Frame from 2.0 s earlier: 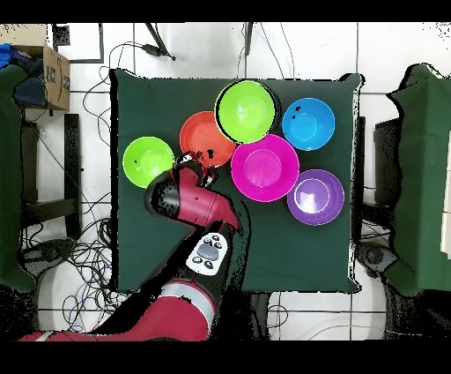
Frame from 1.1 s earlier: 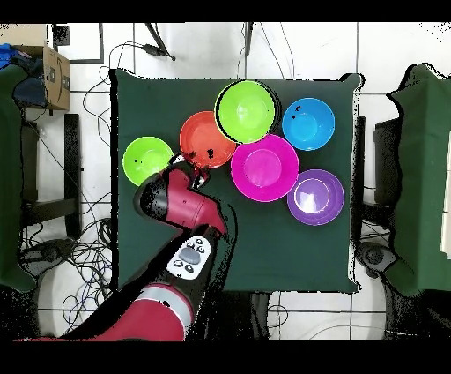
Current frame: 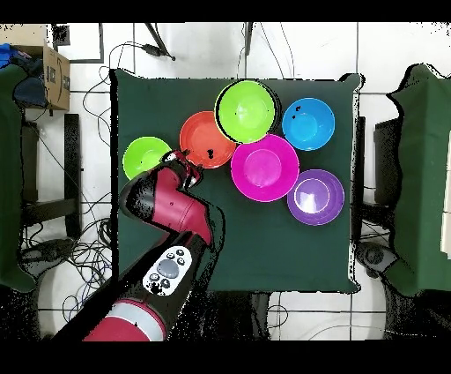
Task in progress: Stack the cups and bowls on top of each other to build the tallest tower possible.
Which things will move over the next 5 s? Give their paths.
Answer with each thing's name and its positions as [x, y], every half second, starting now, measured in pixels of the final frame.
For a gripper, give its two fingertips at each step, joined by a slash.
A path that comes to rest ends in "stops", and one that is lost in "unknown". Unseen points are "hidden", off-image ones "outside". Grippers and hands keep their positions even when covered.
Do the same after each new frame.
orange bowl: [208, 140] [208, 140] [208, 140] [207, 139] [205, 140] [204, 139] [211, 144] [209, 147] [208, 150] [206, 156] [206, 157]
gripper: [192, 149]/[201, 160] [198, 152]/[207, 163] [208, 149]/[217, 159] [210, 149]/[218, 159] [210, 149]/[218, 159] [206, 149]/[214, 160] [192, 154]/[200, 164] [190, 154]/[198, 165] [192, 155]/[200, 166] [190, 163]/[197, 175] [187, 168]/[193, 180]

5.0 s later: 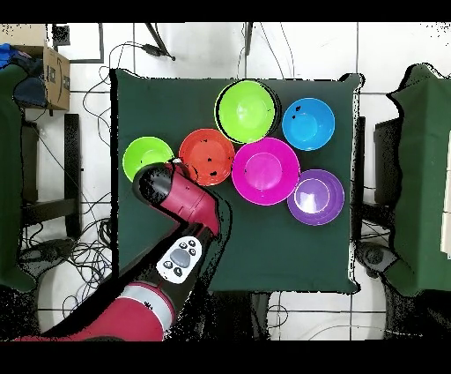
orange bowl: [206, 157] [206, 157] [206, 156] [203, 154] [202, 155] [204, 156] [204, 152] [202, 152] [190, 159] [193, 156] [195, 157]
small green bowl: [149, 162] [149, 162] [149, 162] [149, 162] [148, 163] [148, 163] [148, 163] [148, 163] [139, 171] stops
gripper: [189, 165]/[195, 177] [185, 173]/[191, 185] [190, 169]/[196, 181] [199, 166]/[205, 177] [199, 167]/[204, 179] [196, 168]/[202, 179] [192, 170]/[198, 181] [194, 172]/[199, 184] [199, 179]/[200, 180] [201, 177]/[201, 178] [201, 181]/[202, 182]

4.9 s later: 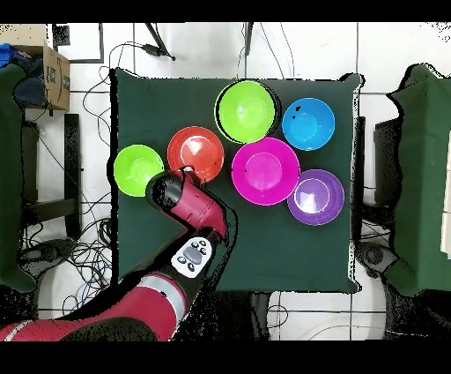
orange bowl: [196, 155] [192, 165] [189, 171] [192, 179] [199, 187] [205, 194] [207, 202] [208, 207] [216, 220] [220, 224] [219, 224]
gripper: [201, 178]/[202, 179] [197, 191]/[197, 192] [194, 193]/[194, 193] [200, 195]/[200, 195] [210, 204]/[210, 204] [213, 211]/[213, 211] [214, 218]/[214, 218] [215, 223]/[215, 223] [213, 219]/[218, 232] [218, 219]/[223, 232] [227, 218]/[232, 231]

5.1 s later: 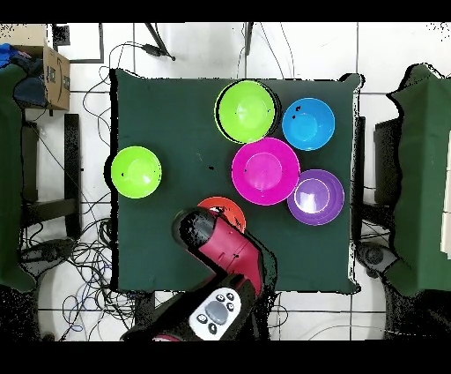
orange bowl: [219, 224] [218, 224] [218, 224] [218, 225] [219, 228] [222, 236] [223, 235] [218, 224] [219, 224] [220, 230] [220, 236]
gripper: [229, 218]/[233, 231] [233, 225]/[238, 238] [230, 230]/[234, 243] [225, 232]/[231, 243] [228, 236]/[233, 248] [229, 239]/[235, 250] [228, 239]/[234, 250] [225, 241]/[232, 252] [225, 242]/[231, 253] [225, 245]/[232, 255] [227, 249]/[234, 260]

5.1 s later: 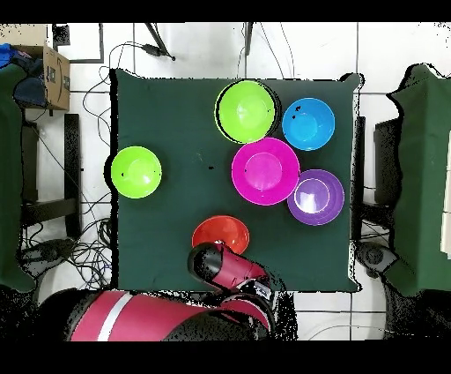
orange bowl: [221, 237] [216, 234] [217, 235] [224, 244] [229, 252] [230, 253] [221, 251] [211, 246] [203, 241] [198, 239] [194, 239]
gripper: [228, 249]/[234, 260] [231, 248]/[238, 259] [232, 249]/[239, 260] [235, 255]/[242, 265] [238, 257]/[245, 268] [238, 257]/[245, 267] [237, 246]/[244, 256] [230, 235]/[237, 246] [225, 228]/[232, 238] [220, 226]/[228, 236] [210, 233]/[219, 242]

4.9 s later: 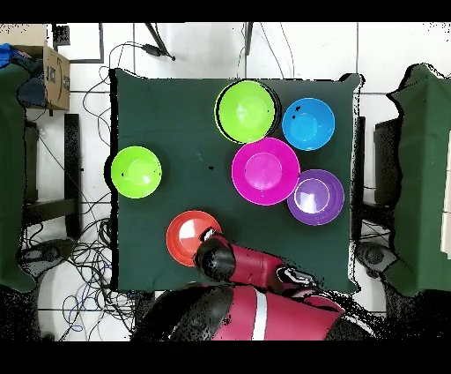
orange bowl: [195, 238] [191, 239] [191, 239] [191, 239] [193, 239] [200, 241] [206, 225] [210, 210] [208, 197] [207, 184] [206, 176]
gripper: [212, 232]/[220, 241] [204, 240]/[213, 248] [205, 241]/[213, 247] [207, 242]/[214, 247] [214, 247]/[216, 249] [221, 249]/[221, 249] [225, 239]/[225, 239] [228, 227]/[228, 227] [226, 215]/[226, 215] [226, 202]/[226, 202] [227, 188]/[227, 188]

